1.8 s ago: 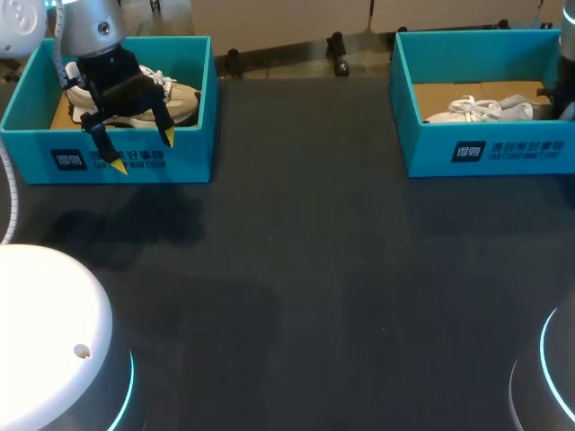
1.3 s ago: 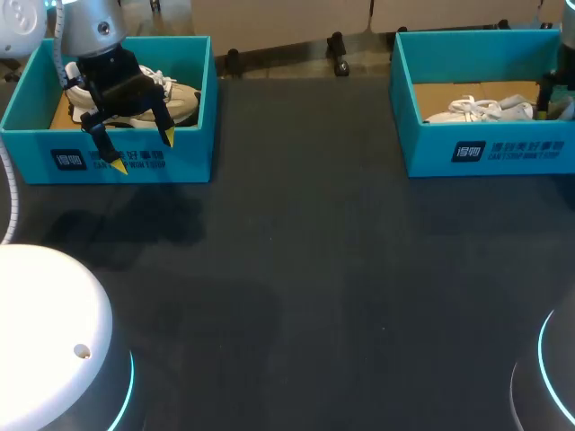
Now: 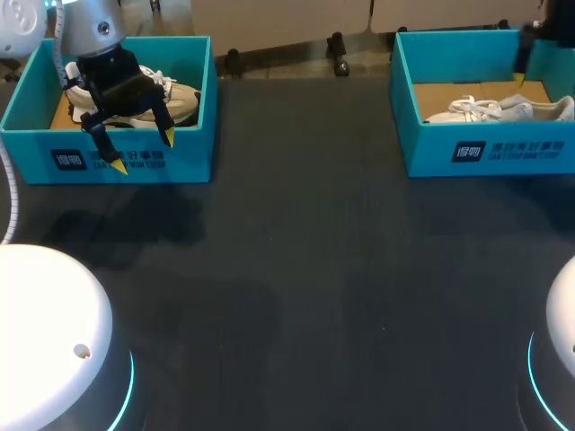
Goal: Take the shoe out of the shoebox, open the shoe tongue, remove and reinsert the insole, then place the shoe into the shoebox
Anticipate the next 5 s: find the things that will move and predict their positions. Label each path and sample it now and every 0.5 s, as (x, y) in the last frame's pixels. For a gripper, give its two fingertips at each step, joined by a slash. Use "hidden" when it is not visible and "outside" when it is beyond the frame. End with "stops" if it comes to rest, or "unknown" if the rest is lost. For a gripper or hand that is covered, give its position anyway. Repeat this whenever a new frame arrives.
robot's left gripper: (166, 147)/(126, 171) (167, 142)/(127, 167) (142, 82)/(98, 101) (114, 36)/(71, 50) (111, 24)/(68, 35) (86, 43)/(43, 46) (84, 39)/(42, 40) (85, 50)/(44, 49) (88, 63)/(49, 62) (87, 77)/(51, 73) (91, 85)/(57, 82)

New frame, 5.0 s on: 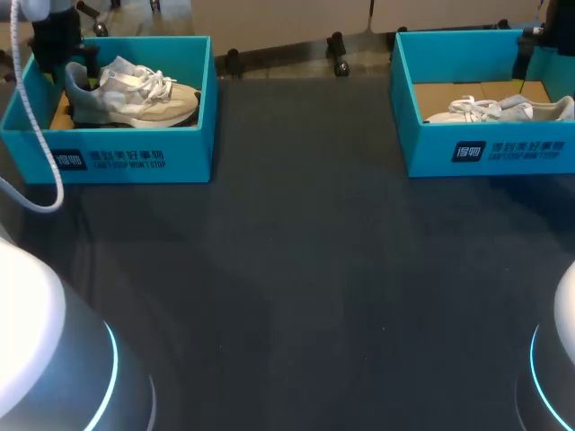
beige and white sneaker: (129, 97) (129, 97) (132, 97) (135, 93) (130, 72) (123, 59) (116, 35) (110, 12) (104, 24) (99, 36) (93, 48)
robot's left gripper: (91, 85)/(57, 82) (94, 92)/(64, 90) (89, 96)/(69, 94) (83, 94)/(75, 93) (75, 79)/(68, 79) (66, 63)/(59, 63) (60, 41)/(52, 41) (42, 10)/(33, 10) (34, 3)/(25, 2) (2, 0)/outside (11, 55)/(1, 55)

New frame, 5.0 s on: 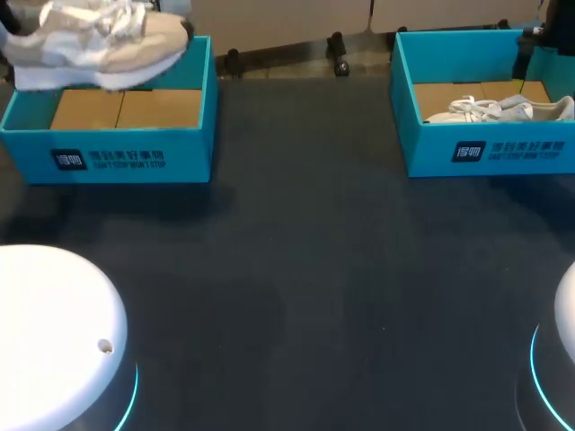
beige and white sneaker: (93, 48) (112, 88) (131, 128) (193, 182) (240, 216) (262, 245) (294, 277) (312, 288) (321, 292) (330, 295) (332, 295)
robot's left gripper: (11, 55)/(1, 55) (34, 112)/(23, 111) (40, 127)/(28, 126) (108, 180)/(97, 178) (148, 210)/(137, 208) (163, 238)/(152, 237) (205, 275)/(195, 274) (234, 294)/(224, 292) (247, 289)/(238, 288) (253, 289)/(242, 287) (274, 281)/(225, 278)

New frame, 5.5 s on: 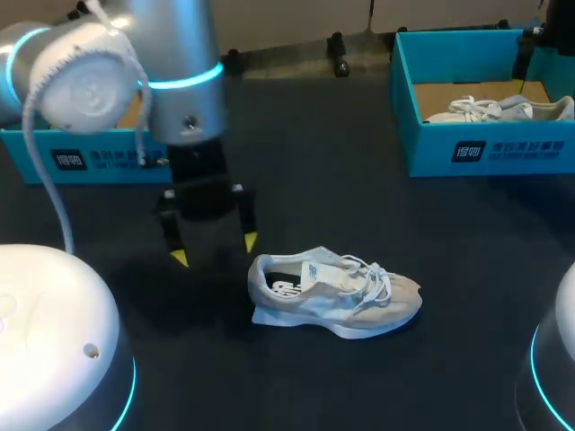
robot's left gripper: (240, 248)/(186, 263) (219, 242)/(168, 265) (219, 241)/(168, 265) (201, 243)/(157, 272) (200, 253)/(165, 285) (202, 265)/(172, 298) (201, 273)/(177, 308) (211, 275)/(196, 311) (212, 272)/(199, 306) (213, 272)/(200, 305) (225, 279)/(214, 316)

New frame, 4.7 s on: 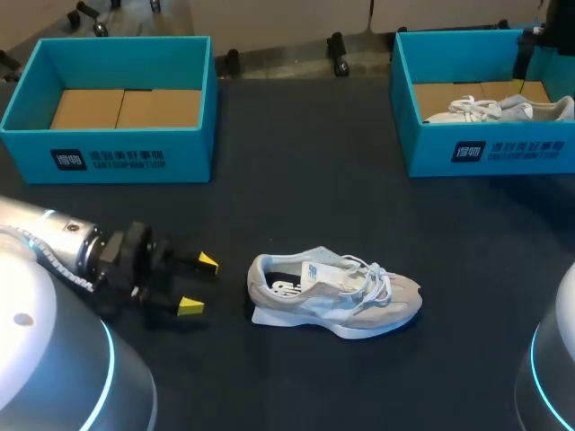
robot's left gripper: (215, 272)/(203, 306) (232, 278)/(223, 315) (243, 273)/(236, 310) (255, 272)/(248, 309) (263, 273)/(255, 310) (270, 274)/(262, 311) (278, 274)/(271, 311) (286, 277)/(280, 313) (287, 275)/(281, 312) (285, 272)/(278, 309) (287, 274)/(281, 307)

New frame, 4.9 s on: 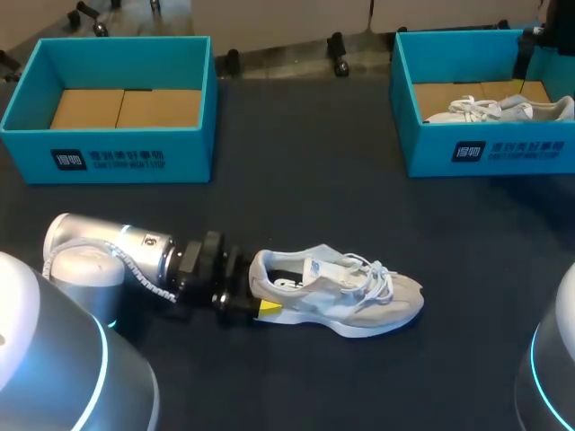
robot's right gripper: (521, 93)/(572, 99) (520, 89)/(571, 96) (497, 84)/(549, 89) (489, 82)/(542, 86) (480, 82)/(532, 87) (424, 98)/(475, 104) (429, 107)/(481, 116) (409, 125)/(461, 133) (360, 154)/(412, 162) (334, 178)/(386, 190) (334, 181)/(386, 194)

